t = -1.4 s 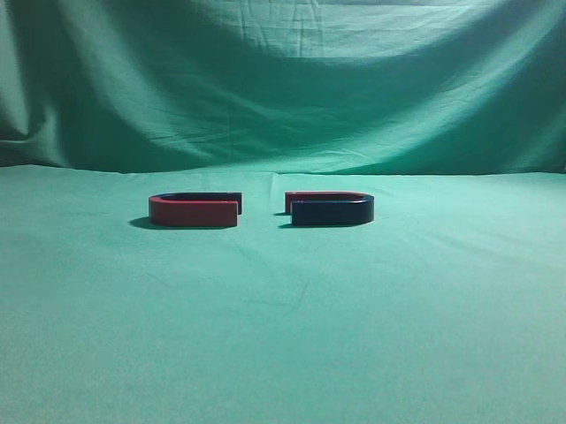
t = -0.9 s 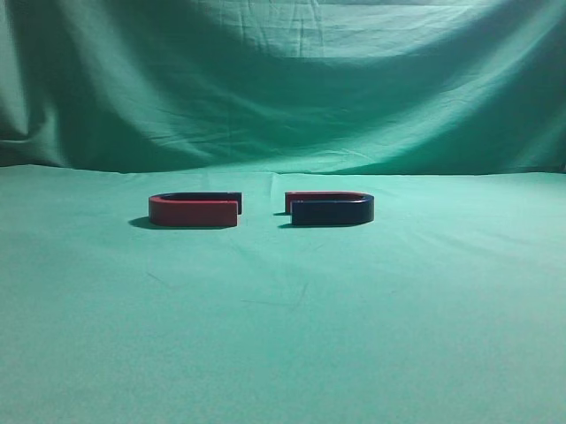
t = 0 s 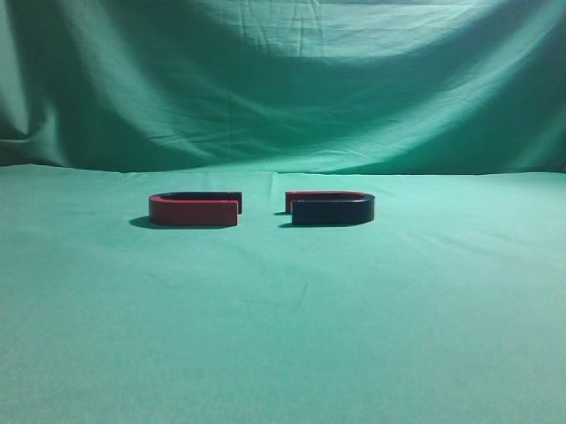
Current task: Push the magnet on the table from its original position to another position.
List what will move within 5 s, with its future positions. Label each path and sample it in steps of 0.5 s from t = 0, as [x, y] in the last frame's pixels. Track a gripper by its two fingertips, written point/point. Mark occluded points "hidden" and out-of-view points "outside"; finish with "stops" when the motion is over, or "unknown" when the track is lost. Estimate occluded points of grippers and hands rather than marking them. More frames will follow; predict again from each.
red and blue horseshoe magnet: [330, 208] [330, 208] [330, 208] [330, 208] [330, 208] [330, 208] [307, 208] [284, 208] stops
robot's right gripper: outside outside outside outside [422, 118]/[422, 118] [395, 189]/[395, 189] [380, 211]/[380, 211] [339, 207]/[339, 207] [336, 104]/[336, 104] outside outside

